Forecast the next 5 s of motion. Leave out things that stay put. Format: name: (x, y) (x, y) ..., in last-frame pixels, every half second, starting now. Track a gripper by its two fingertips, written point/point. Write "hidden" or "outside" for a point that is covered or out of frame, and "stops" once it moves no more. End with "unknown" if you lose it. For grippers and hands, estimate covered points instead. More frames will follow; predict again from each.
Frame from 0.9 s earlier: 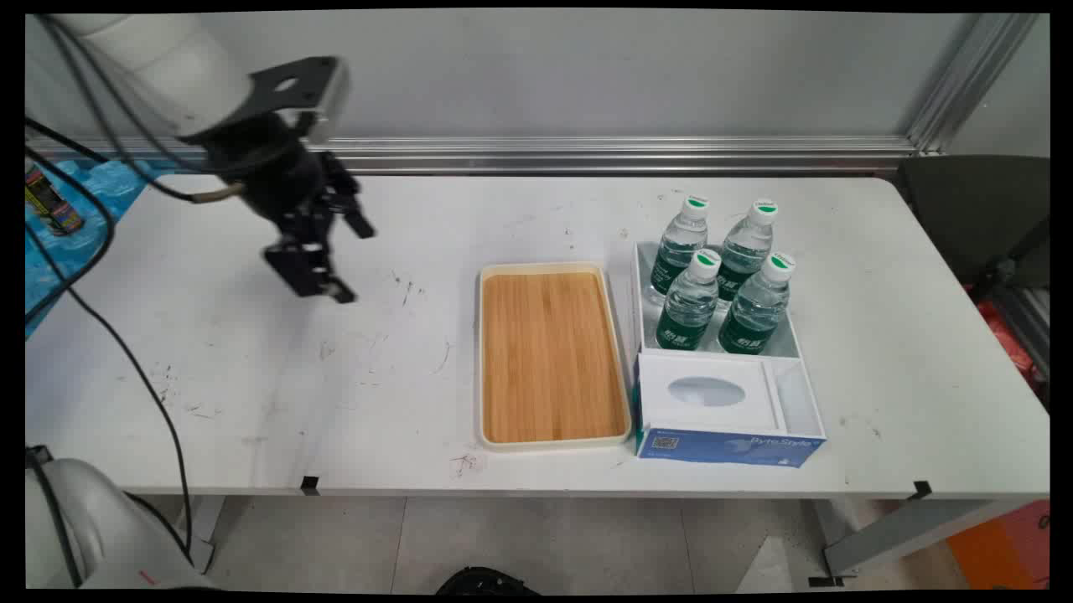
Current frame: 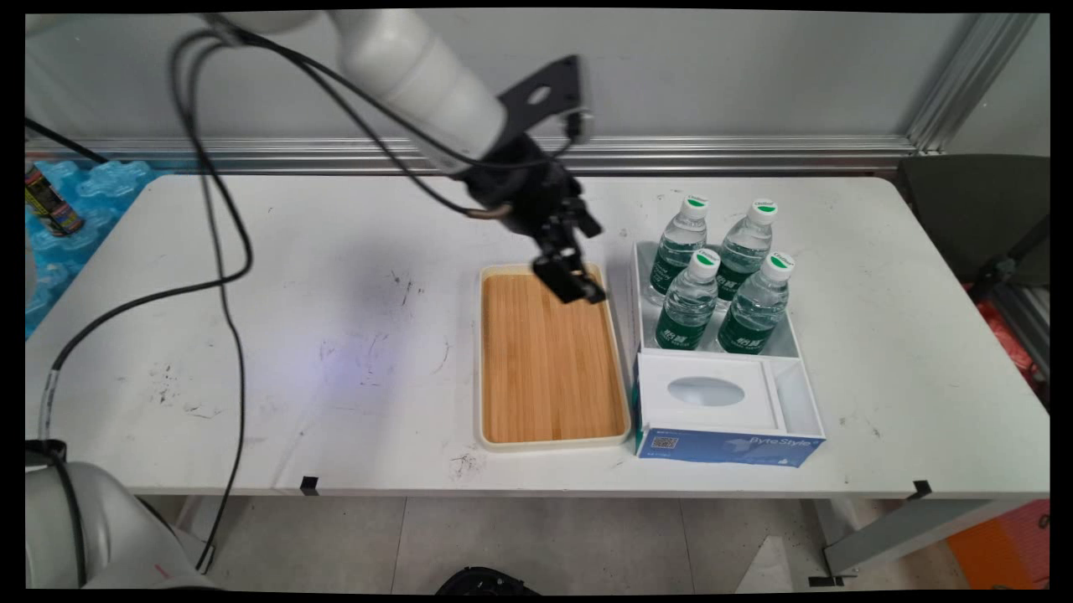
water bottle with green label: (687, 308) (687, 308) (687, 308) (690, 307) (691, 307) (701, 288) (708, 260) (646, 252) (587, 282) (592, 308) (600, 324)
black robot gripper: (597, 296)/(595, 231) (659, 301)/(653, 238) (684, 315)/(684, 258) (696, 314)/(693, 268) (704, 313)/(699, 276) (718, 291)/(711, 255) (728, 266)/(718, 228) (664, 262)/(658, 220) (601, 292)/(596, 250) (604, 320)/(599, 278) (612, 336)/(607, 296)

